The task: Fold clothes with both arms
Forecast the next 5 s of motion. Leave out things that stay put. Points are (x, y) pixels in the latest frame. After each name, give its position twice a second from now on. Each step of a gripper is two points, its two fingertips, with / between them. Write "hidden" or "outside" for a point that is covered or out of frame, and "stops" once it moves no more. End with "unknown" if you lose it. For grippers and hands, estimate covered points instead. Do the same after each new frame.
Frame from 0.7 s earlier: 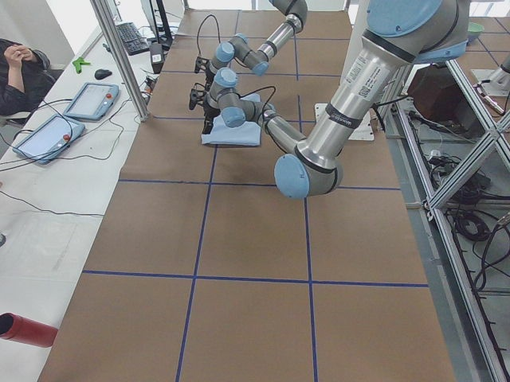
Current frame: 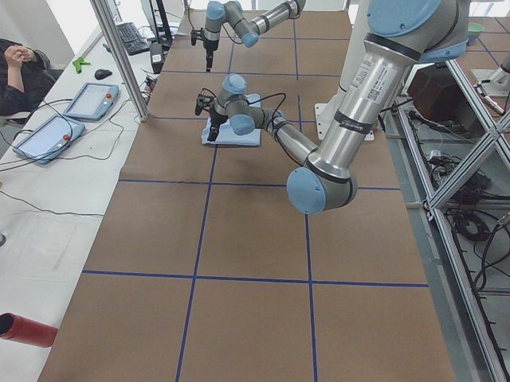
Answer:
robot's left gripper: (210, 141)/(213, 125) (216, 152)/(224, 136) (209, 181)/(222, 164) (209, 243)/(223, 221) (230, 280)/(236, 252) stops
robot's right gripper: (210, 69)/(209, 58) (230, 35)/(226, 25) (248, 12)/(245, 4) (267, 7)/(264, 1) (270, 8)/(268, 2) stops

